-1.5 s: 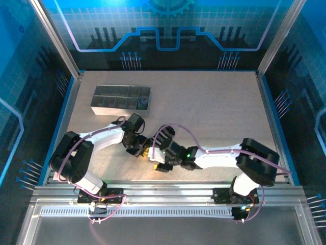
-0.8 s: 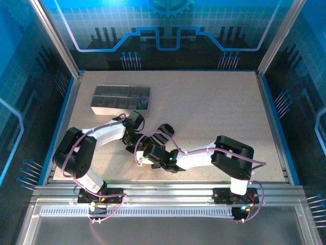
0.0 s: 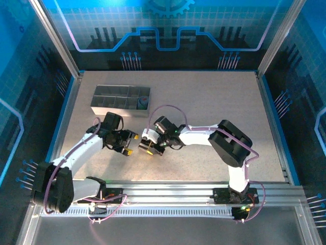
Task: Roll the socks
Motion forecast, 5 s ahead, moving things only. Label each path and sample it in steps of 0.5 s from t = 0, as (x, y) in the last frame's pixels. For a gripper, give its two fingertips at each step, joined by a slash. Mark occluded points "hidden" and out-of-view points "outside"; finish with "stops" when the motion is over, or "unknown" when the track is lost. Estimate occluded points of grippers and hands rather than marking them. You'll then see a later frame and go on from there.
dark striped sock: (154, 139) (157, 139) (159, 139) (161, 139) (160, 138) (158, 138) (156, 138) (159, 138) (161, 139) stops
robot's left gripper: (132, 150)/(137, 139) (141, 152)/(146, 145) (148, 150)/(149, 148) (148, 149)/(150, 148) (147, 149)/(149, 146) (134, 151)/(143, 138) (137, 149)/(143, 140) (146, 151)/(153, 143) (151, 145)/(152, 144) (150, 147)/(150, 147) (150, 147)/(150, 147)
robot's right gripper: (150, 151)/(150, 150) (152, 150)/(153, 150) (155, 152)/(157, 150) (158, 158)/(160, 148) (154, 149)/(154, 147) (153, 148)/(153, 148) (154, 147)/(154, 146) (157, 145)/(157, 145) (158, 145)/(159, 144) (157, 160)/(161, 151) (153, 150)/(156, 143)

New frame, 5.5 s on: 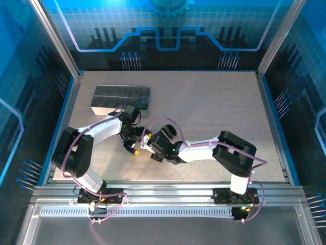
robot's left gripper: (139, 152)/(149, 139) (138, 148)/(146, 135) (145, 148)/(154, 137) (152, 148)/(159, 140) (154, 147)/(155, 146) (154, 149)/(155, 148) (154, 149)/(155, 148) (142, 152)/(152, 139) (146, 147)/(155, 138) (153, 146)/(161, 138) (158, 145)/(161, 141)
robot's right gripper: (155, 148)/(155, 148) (157, 147)/(157, 146) (161, 145)/(161, 145) (163, 144)/(164, 144) (161, 147)/(162, 147) (162, 160)/(166, 151) (159, 151)/(161, 147) (161, 146)/(162, 145) (162, 144)/(162, 144) (165, 143)/(165, 142) (165, 144)/(167, 142)

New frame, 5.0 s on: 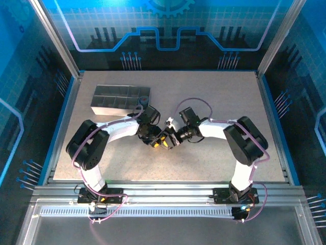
dark striped sock: (166, 140) (167, 139) (165, 139) (160, 139) (155, 139) (155, 139) (160, 137) (161, 142) (159, 144) (157, 143) (154, 141)
robot's left gripper: (158, 145)/(161, 141) (157, 145)/(161, 141) (154, 144)/(159, 140) (143, 151)/(152, 140) (139, 149)/(148, 135) (143, 146)/(151, 133) (149, 147)/(157, 137) (152, 146)/(155, 143) (150, 148)/(153, 146) (148, 148)/(152, 144) (141, 150)/(150, 136)
robot's right gripper: (165, 144)/(167, 142) (165, 151)/(168, 142) (162, 145)/(164, 141) (156, 145)/(157, 145) (157, 145)/(157, 145) (159, 142)/(160, 142) (161, 141)/(161, 141) (163, 150)/(167, 144) (158, 154)/(161, 144) (155, 149)/(156, 145) (156, 145)/(156, 144)

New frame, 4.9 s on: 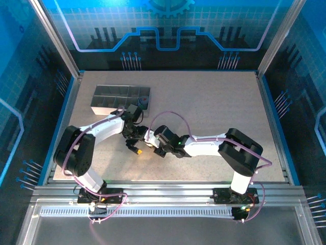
dark striped sock: (154, 141) (153, 139) (159, 141) (162, 143) (150, 152) (149, 156) (149, 156) (148, 153) (149, 149) (153, 151) (156, 150)
robot's left gripper: (142, 151)/(151, 138) (141, 145)/(148, 132) (149, 148)/(159, 137) (156, 145)/(163, 140) (143, 152)/(144, 151) (142, 156)/(144, 155) (143, 156)/(145, 155) (138, 156)/(148, 147) (136, 148)/(146, 136) (145, 152)/(153, 143) (151, 152)/(157, 146)
robot's right gripper: (155, 145)/(156, 145) (158, 144)/(158, 143) (163, 143)/(164, 142) (164, 143)/(164, 143) (150, 153)/(152, 149) (154, 164)/(158, 155) (146, 160)/(152, 151) (149, 155)/(149, 155) (154, 152)/(154, 152) (159, 151)/(159, 151) (160, 151)/(162, 150)

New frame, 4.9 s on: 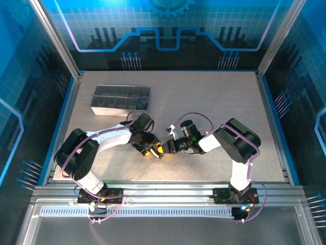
dark striped sock: (156, 151) (157, 149) (157, 148) (158, 146) (156, 144) (156, 143) (153, 144) (150, 143) (146, 135) (137, 102) (129, 100)
robot's left gripper: (150, 152)/(157, 145) (152, 150)/(157, 147) (151, 150)/(156, 147) (150, 148)/(155, 145) (144, 148)/(156, 142) (142, 144)/(155, 132) (150, 141)/(159, 129) (147, 140)/(155, 125) (133, 134)/(139, 119) (109, 133)/(116, 119) (95, 143)/(104, 130)
robot's right gripper: (160, 151)/(161, 150) (163, 156)/(169, 149) (160, 160)/(164, 147) (156, 155)/(159, 142) (158, 147)/(159, 146) (161, 147)/(161, 145) (158, 149)/(159, 148) (155, 148)/(156, 147) (153, 144)/(154, 143) (139, 104)/(141, 104) (129, 100)/(130, 101)

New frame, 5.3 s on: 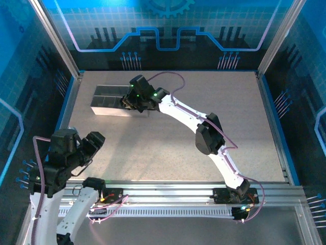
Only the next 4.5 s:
dark striped sock: (126, 102) (128, 104) (135, 107) (144, 112) (147, 111) (150, 112) stops
grey compartment box: (121, 101) (121, 101) (126, 104) (136, 109) (137, 109) stops
robot's left gripper: (93, 149)/(102, 138) (92, 155)/(102, 143) (92, 156)/(101, 144) (93, 156)/(102, 145) (93, 154)/(103, 143) (95, 150)/(105, 138) (94, 146)/(108, 130) (87, 150)/(104, 140) (93, 131)/(110, 125) (100, 115)/(116, 112)
robot's right gripper: (126, 103)/(127, 104) (129, 102)/(130, 103) (137, 108)/(138, 109) (145, 113)/(146, 115) (145, 108)/(150, 115) (144, 101)/(153, 112) (199, 110)/(219, 113) (216, 137)/(235, 135) (213, 117)/(230, 115) (211, 114)/(228, 112)

